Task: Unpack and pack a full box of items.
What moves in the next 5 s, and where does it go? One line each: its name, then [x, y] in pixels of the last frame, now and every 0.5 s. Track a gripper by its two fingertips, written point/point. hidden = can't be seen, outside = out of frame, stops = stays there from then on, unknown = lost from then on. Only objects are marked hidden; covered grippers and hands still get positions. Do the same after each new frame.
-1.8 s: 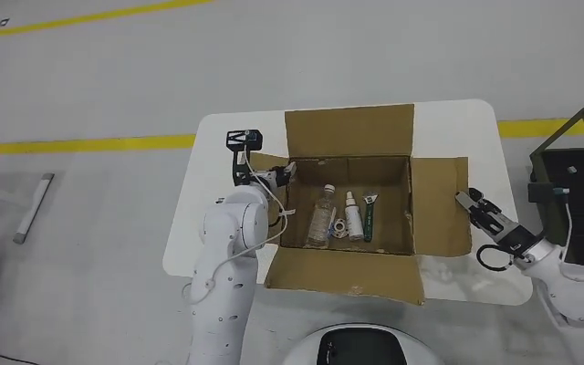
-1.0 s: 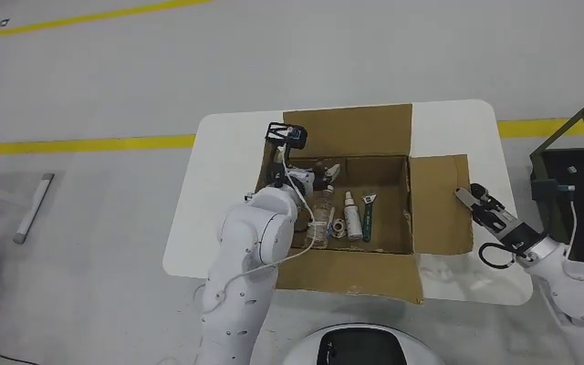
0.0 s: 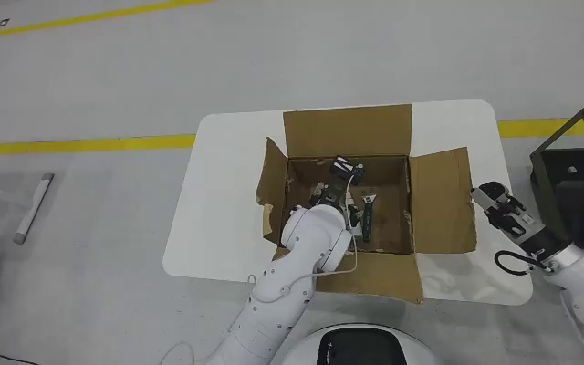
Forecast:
open cardboard box: [348, 204] [348, 204] [348, 204] [348, 204] [348, 204] [351, 204] [359, 201] [367, 199] stops
white spray bottle: [352, 218] [352, 218] [352, 218] [353, 218] [353, 218] [356, 217] [363, 215] [369, 214] stops
green-handled adjustable wrench: [368, 217] [368, 217] [368, 217] [368, 217] [368, 217] [370, 216] [377, 215] [385, 214] stops
robot's left gripper: [313, 188]/[363, 215] [296, 195]/[341, 221] [296, 196]/[340, 220] [297, 197]/[339, 221] [307, 205]/[329, 217] [310, 200]/[332, 212] [312, 172]/[339, 183] [262, 160]/[291, 167] [248, 160]/[277, 167] [199, 167]/[230, 170] [207, 216]/[232, 224]
robot's right gripper: [469, 192]/[480, 187] [470, 193]/[482, 187] [469, 195]/[481, 190] [469, 194]/[480, 189] [462, 198]/[473, 190] [449, 200]/[457, 194] [472, 188]/[472, 187] [486, 187]/[486, 187] [483, 189]/[488, 187] [498, 192]/[519, 182] [509, 190]/[531, 177]

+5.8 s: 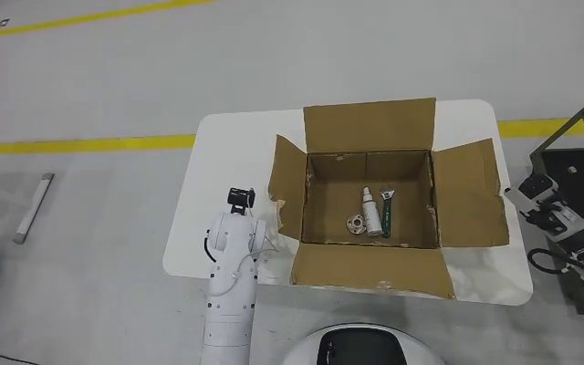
robot's left gripper: [226, 235]/[249, 239] [218, 234]/[265, 243] stops
robot's right gripper: [505, 193]/[528, 180] [523, 179]/[545, 161] [437, 171]/[453, 153] [443, 161]/[445, 160] [394, 177]/[394, 177] [382, 181]/[383, 180] [385, 188]/[386, 187] [367, 197]/[383, 192] [362, 210]/[387, 200] [359, 213]/[383, 204] [366, 209]/[376, 205]

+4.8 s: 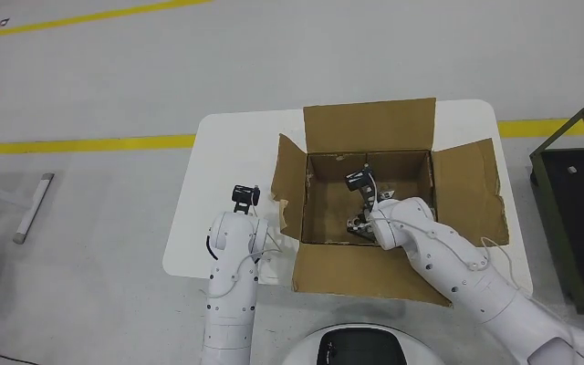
white spray bottle: [370, 214] [371, 193] [438, 166] [526, 190] [494, 264] [484, 265] stops
robot's right gripper: [361, 213]/[380, 206] [362, 194]/[373, 192] [416, 141]/[422, 143] [553, 195]/[565, 199] [487, 251]/[500, 251] [471, 254]/[493, 253] [483, 238]/[528, 244] [537, 160]/[537, 160] [397, 174]/[398, 174] [384, 186]/[385, 186] [387, 186]/[387, 186]

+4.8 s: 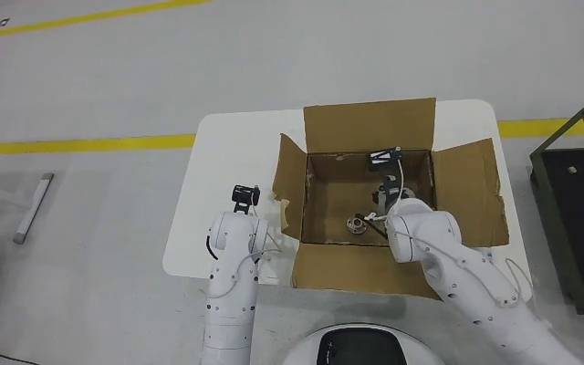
green-handled adjustable wrench: hidden hidden hidden hidden [389, 214] [389, 214] [387, 211] [376, 197] [369, 181] [368, 184] [486, 147]
robot's right gripper: [383, 185]/[383, 184] [385, 195]/[387, 194] [377, 202]/[402, 196] [376, 209]/[405, 204] [378, 213]/[403, 210] [380, 216]/[400, 213] [386, 216]/[389, 215] [366, 200]/[368, 200] [366, 187]/[367, 187] [365, 192]/[366, 192] [480, 154]/[479, 155]

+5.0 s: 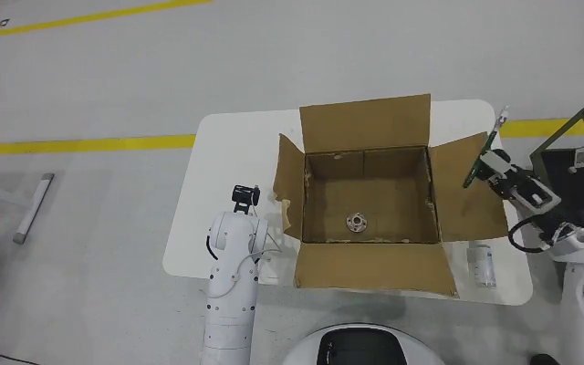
green-handled adjustable wrench: [486, 147] [545, 203] [523, 244] [510, 263] [506, 265] hidden hidden hidden hidden hidden [505, 265]
robot's right gripper: [480, 154]/[479, 155] [538, 210]/[540, 211] [521, 252]/[524, 252] [507, 265]/[510, 265] [495, 264]/[521, 263] [566, 178]/[566, 178] [418, 180]/[418, 180] [397, 183]/[397, 183] [357, 199]/[357, 199] [347, 217]/[367, 208] [349, 219]/[373, 207]

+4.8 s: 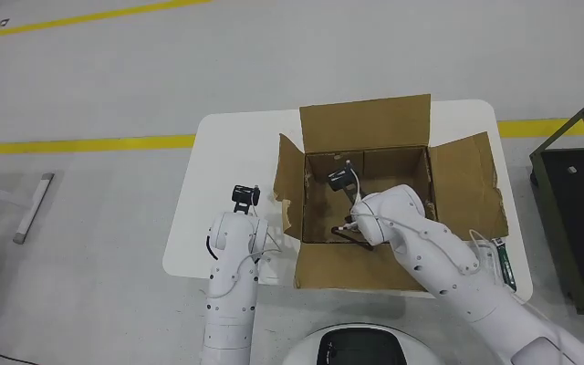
round metal flange: [357, 223] hidden hidden hidden hidden hidden [362, 182] [509, 136] [519, 192] [503, 215] hidden
robot's right gripper: [347, 219]/[371, 207] [348, 222]/[371, 210] [346, 224]/[369, 212] [346, 225]/[366, 214] [348, 226]/[366, 216] [353, 221]/[358, 218] [342, 185]/[346, 185] [515, 132]/[516, 135] [531, 200]/[538, 202] [494, 210]/[501, 211] [489, 208]/[497, 209]

